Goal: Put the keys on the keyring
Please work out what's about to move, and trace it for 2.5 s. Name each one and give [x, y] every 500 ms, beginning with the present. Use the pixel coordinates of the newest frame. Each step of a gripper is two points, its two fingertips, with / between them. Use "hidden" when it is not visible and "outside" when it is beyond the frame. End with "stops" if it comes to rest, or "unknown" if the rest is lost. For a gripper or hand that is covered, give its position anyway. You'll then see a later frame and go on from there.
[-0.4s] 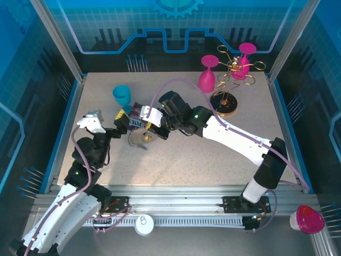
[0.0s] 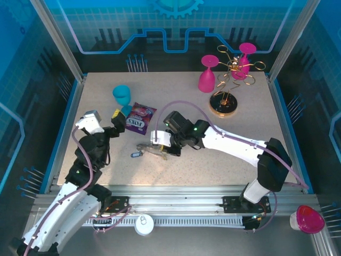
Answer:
grey metal keyring plate with tagged keys: [152, 150] [160, 157] [166, 162] stops
robot's left gripper: [96, 114]/[118, 110] [102, 114]/[123, 110] [100, 118]/[120, 113] [99, 120]/[119, 116] [106, 123]/[124, 121] [111, 121]/[128, 120]
robot's right gripper: [163, 148]/[163, 148] [180, 157]/[180, 157] [197, 161]/[196, 156] [207, 141]/[213, 132] [221, 127]/[231, 125] [220, 122]/[233, 119]

